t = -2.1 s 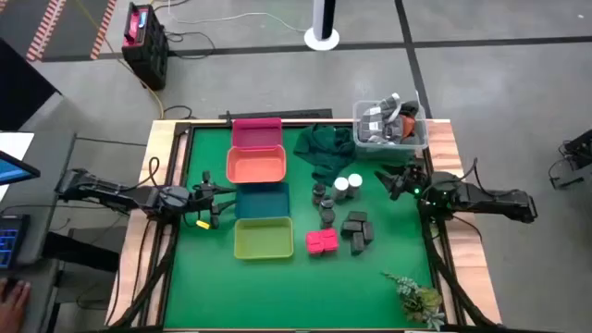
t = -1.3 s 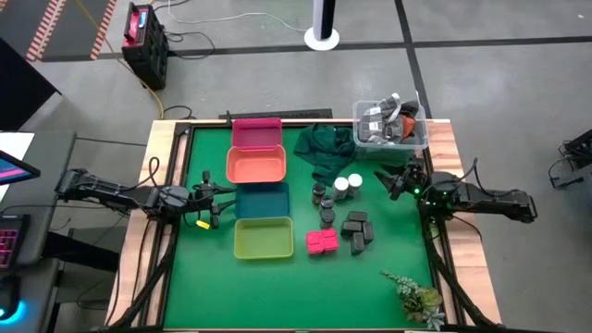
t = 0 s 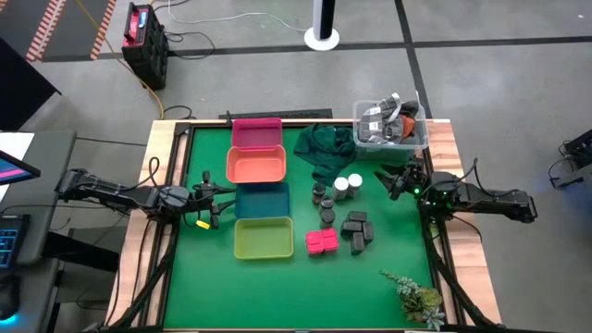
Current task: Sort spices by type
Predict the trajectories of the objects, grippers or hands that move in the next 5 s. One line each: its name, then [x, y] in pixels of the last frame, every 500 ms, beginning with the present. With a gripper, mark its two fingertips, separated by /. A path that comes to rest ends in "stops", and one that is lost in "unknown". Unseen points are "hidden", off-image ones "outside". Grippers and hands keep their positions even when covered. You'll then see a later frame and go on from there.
robot's left gripper: [237, 191]/[238, 200] [237, 184]/[237, 189] [234, 177]/[233, 178] [242, 160]/[244, 163] [276, 169]/[279, 172] [297, 172]/[302, 182] [316, 178]/[317, 192] [321, 178]/[323, 193] [324, 178]/[322, 194] [321, 184]/[318, 200] [322, 190]/[319, 204]
robot's right gripper: [375, 171]/[381, 164] [375, 171]/[381, 164] [383, 158]/[381, 159] [383, 157]/[380, 160] [375, 175]/[377, 170] [364, 182]/[372, 169] [369, 184]/[379, 170] [371, 189]/[383, 176] [366, 194]/[377, 181] [361, 195]/[372, 182] [361, 199]/[372, 186]

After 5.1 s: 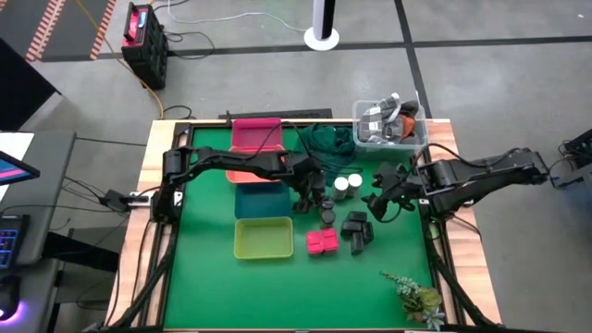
black-lidded reddish spice jar: [318, 194] [312, 186] [297, 155] [273, 130] [250, 126] [244, 134] stops
robot's left gripper: [321, 190]/[319, 204] [316, 181]/[315, 192] [296, 148]/[299, 158] [274, 126]/[279, 134] [245, 119]/[254, 124] [235, 130]/[245, 135] [241, 126]/[253, 133] [275, 147]/[285, 160] [315, 194]/[323, 208] [331, 193]/[340, 207] [323, 192]/[334, 206]
robot's right gripper: [361, 199]/[372, 186] [361, 197]/[372, 184] [361, 196]/[372, 183] [361, 192]/[372, 179] [360, 191]/[372, 179] [355, 189]/[367, 178] [356, 189]/[367, 178] [356, 191]/[367, 178] [363, 208]/[372, 194] [374, 210]/[385, 196] [373, 209]/[385, 196]

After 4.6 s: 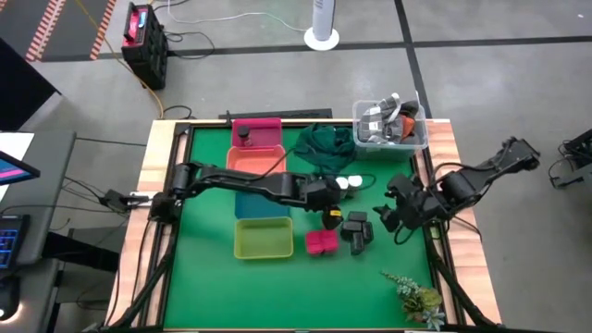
black-lidded spice jar: hidden [328, 208] [328, 208] [328, 207] [326, 201] [315, 175] [293, 135] [276, 124] [266, 132] [262, 135] [260, 136]
robot's left gripper: [329, 194]/[339, 209] [323, 191]/[334, 205] [321, 190]/[332, 203] [323, 189]/[330, 198] [318, 187]/[324, 197] [311, 163]/[318, 172] [279, 119]/[288, 126] [261, 114]/[270, 120] [260, 127]/[269, 132] [252, 124]/[265, 132] [282, 150]/[290, 165]
robot's right gripper: [374, 209]/[385, 195] [373, 209]/[384, 196] [372, 208]/[383, 195] [371, 206]/[383, 193] [371, 207]/[383, 193] [369, 202]/[381, 189] [368, 200]/[379, 188] [365, 196]/[377, 184] [365, 192]/[377, 181] stops

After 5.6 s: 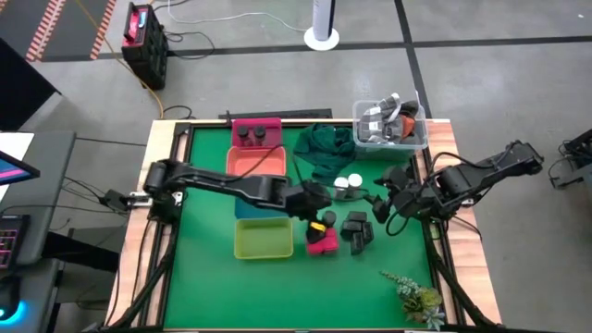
black-lidded spice jar: [327, 220] [327, 220] [327, 220] [327, 220] [317, 196] [300, 155] [281, 119] [272, 122] [270, 132] stops
robot's left gripper: [327, 206]/[332, 224] [331, 206]/[335, 225] [332, 206]/[337, 229] [327, 209]/[332, 228] [328, 206]/[332, 216] [306, 160]/[310, 171] [280, 112]/[286, 119] [271, 118]/[278, 125] [267, 124]/[275, 132] [273, 109]/[283, 121] [321, 159]/[326, 175]
robot's right gripper: [363, 197]/[374, 183] [364, 201]/[375, 187] [364, 201]/[375, 187] [364, 199]/[375, 185] [364, 201]/[375, 187] [363, 195]/[375, 182] [362, 183]/[375, 172] [362, 180]/[376, 169] [362, 180]/[376, 169] [362, 180]/[376, 169] [368, 192]/[381, 180]

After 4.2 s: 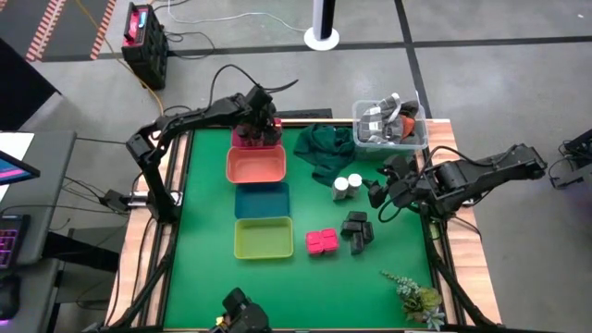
white-lidded spice jar: [339, 189] [339, 189] [339, 189] [339, 189] [339, 188] [339, 188] [329, 180] [294, 156] [256, 159] [248, 160] [248, 160]
robot's left gripper: [266, 123]/[276, 133] [293, 121]/[300, 136] [338, 170]/[343, 186] [345, 176]/[350, 193] [340, 173]/[345, 190] [342, 177]/[345, 189] [331, 171]/[334, 181] [294, 145]/[299, 156] [250, 148]/[258, 155] [241, 151]/[254, 159] [259, 132]/[273, 143]
robot's right gripper: [362, 180]/[376, 169] [362, 180]/[376, 170] [371, 200]/[382, 186] [374, 208]/[385, 194] [372, 205]/[384, 191] [371, 202]/[383, 190] [369, 199]/[381, 186] [367, 191]/[380, 178] [357, 185]/[369, 172] stops

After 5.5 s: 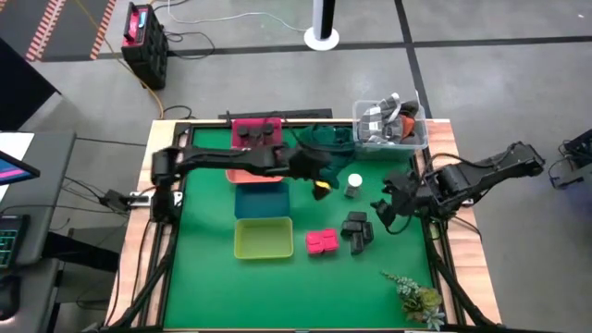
white-lidded spice jar: [353, 186] [353, 186] [353, 186] [353, 186] [352, 181] [338, 162] [292, 149] [272, 154] [263, 158] hidden hidden
robot's left gripper: [328, 162]/[335, 179] [354, 171]/[359, 189] [358, 171]/[362, 189] [356, 174]/[361, 190] [355, 173]/[359, 182] [340, 152]/[344, 163] [295, 138]/[302, 146] [264, 141]/[273, 147] [262, 149]/[272, 154] [265, 144]/[277, 152] [299, 178]/[306, 193]

